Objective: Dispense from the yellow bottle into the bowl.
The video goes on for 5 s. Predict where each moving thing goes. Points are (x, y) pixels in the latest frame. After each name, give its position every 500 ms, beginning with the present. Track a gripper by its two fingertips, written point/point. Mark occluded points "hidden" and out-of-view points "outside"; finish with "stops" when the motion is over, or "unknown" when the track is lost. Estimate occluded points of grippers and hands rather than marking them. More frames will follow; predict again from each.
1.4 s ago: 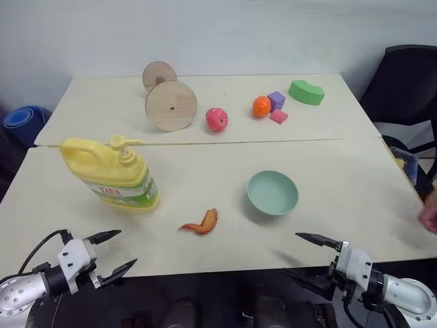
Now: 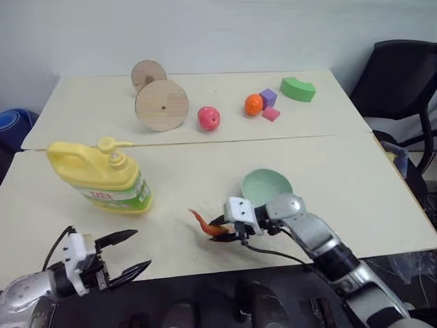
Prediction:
toy chicken wing: (210, 225) hidden hidden (326, 205) hidden hidden hidden hidden hidden hidden hidden
pale green bowl: (267, 191) (268, 192) (270, 192) (270, 190) (244, 176) (190, 159) (162, 150) (159, 149) (157, 151) (191, 161) (246, 184)
yellow bottle pump head: (110, 145) (113, 144) (116, 144) (117, 143) (113, 143) (118, 142) (111, 144) (109, 147) (110, 151) (107, 149) (101, 150)
left gripper: (138, 231)/(152, 260) (155, 222)/(167, 255) (164, 216)/(175, 249) (169, 212)/(180, 245) (116, 165)/(133, 192) (56, 93)/(66, 99) (112, 110)/(117, 113) (123, 119)/(127, 122) (122, 122)/(126, 124) (120, 136)/(124, 139) (148, 225)/(151, 228)
right gripper: (208, 224)/(209, 239) (237, 206)/(232, 227) (269, 198)/(260, 224) (265, 198)/(258, 215) (235, 190)/(230, 198) (188, 177)/(184, 186) (163, 169)/(160, 179) (161, 169)/(158, 179) (158, 170)/(155, 180) (188, 176)/(185, 185) (238, 198)/(234, 205)

